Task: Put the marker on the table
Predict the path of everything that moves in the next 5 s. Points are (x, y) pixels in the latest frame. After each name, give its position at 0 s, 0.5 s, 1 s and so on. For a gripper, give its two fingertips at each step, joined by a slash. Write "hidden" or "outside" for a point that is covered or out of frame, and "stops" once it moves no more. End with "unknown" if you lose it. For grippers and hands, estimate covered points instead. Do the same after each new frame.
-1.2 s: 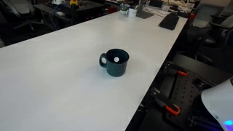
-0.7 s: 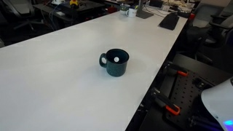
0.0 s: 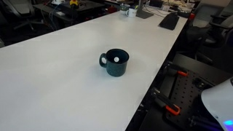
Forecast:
gripper: outside (144, 11)/(125, 10) (143, 13)/(125, 12) (138, 26)/(121, 27) (133, 49)/(119, 50) (131, 52)/(115, 53) (125, 50)/(110, 50) (123, 52)/(107, 52) (123, 55)/(109, 56) (122, 59)/(113, 59) (119, 59)/(115, 59)

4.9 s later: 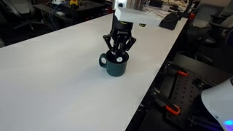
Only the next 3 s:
red and white marker: (117, 62) (117, 58) (116, 29) (123, 26) (130, 28) (135, 40) (137, 55)
gripper: (119, 59)/(115, 59) (120, 56)/(116, 57) (119, 27)/(114, 27) (121, 10)/(118, 11) (132, 26)/(130, 28) (141, 40)/(139, 42) (142, 56)/(138, 59)

